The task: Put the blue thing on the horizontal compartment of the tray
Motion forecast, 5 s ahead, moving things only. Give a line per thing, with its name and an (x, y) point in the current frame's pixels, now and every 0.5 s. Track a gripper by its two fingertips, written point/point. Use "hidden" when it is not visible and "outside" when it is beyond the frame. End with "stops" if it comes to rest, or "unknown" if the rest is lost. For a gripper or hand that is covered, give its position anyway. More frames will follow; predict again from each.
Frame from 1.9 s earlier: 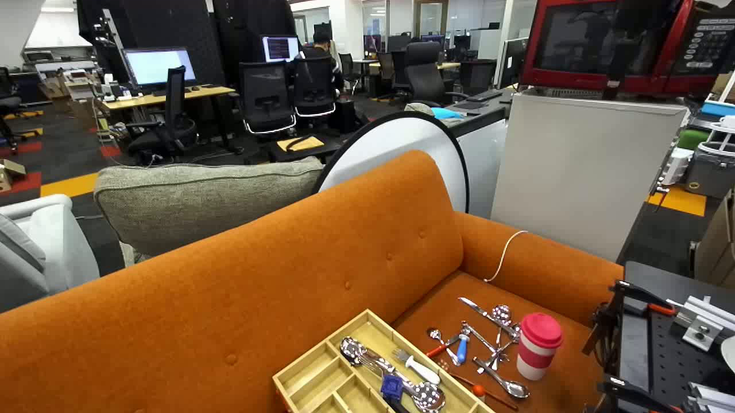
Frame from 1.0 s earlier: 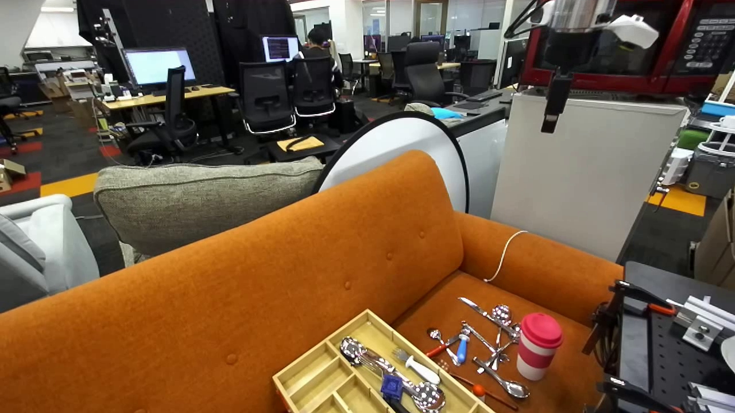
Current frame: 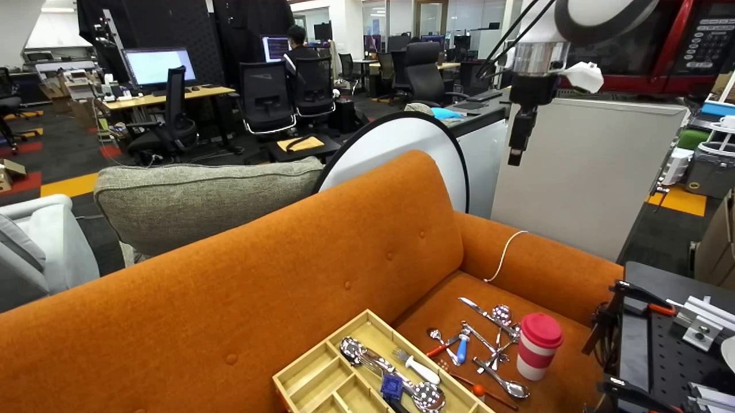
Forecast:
gripper: (519, 149)/(513, 163) (496, 204)/(489, 221) (494, 202)/(487, 218) (490, 245)/(480, 260) (485, 272)/(473, 288) (486, 275)/(472, 291) (482, 304)/(464, 319) (478, 308)/(459, 321) (477, 319)/(454, 329) (476, 329)/(450, 334) (476, 329)/(450, 335)

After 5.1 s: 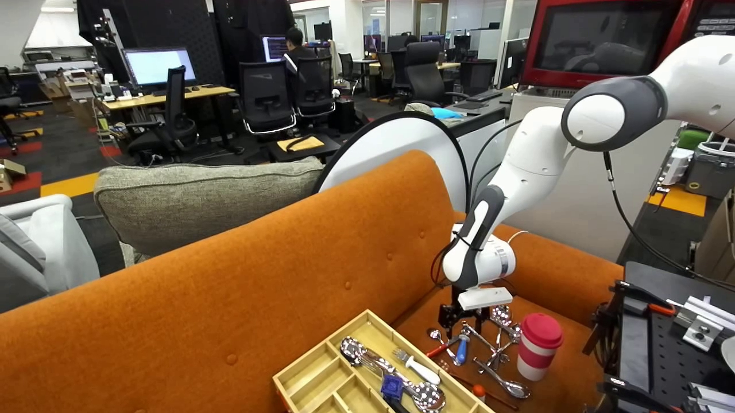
blue-handled utensil: (463, 346) (463, 346) (463, 346) (463, 346) (464, 346) (465, 345) (462, 335) (457, 319) (442, 324) (453, 352) (464, 374)
gripper: (476, 331)/(450, 336) (476, 340)/(449, 342) (478, 346)/(449, 345) (478, 348)/(451, 346) (474, 351)/(457, 349) (469, 351)/(462, 350) (460, 338)/(453, 337) (464, 317)/(457, 318) (440, 320)/(434, 322) (448, 355)/(445, 359) (461, 363)/(460, 368)

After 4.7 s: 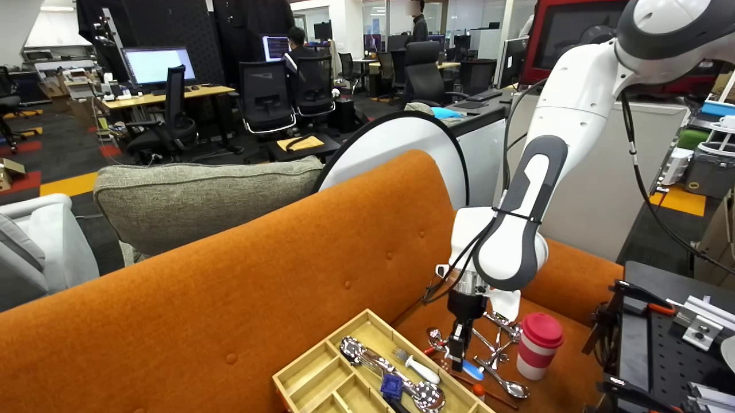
blue-handled utensil: (461, 363) (465, 380) (470, 398) (472, 407) hidden hidden hidden hidden hidden hidden hidden
gripper: (456, 362)/(455, 367) (461, 363)/(460, 368) (460, 377)/(460, 383) outside outside outside outside outside outside (435, 364)/(446, 376) (440, 330)/(443, 340)

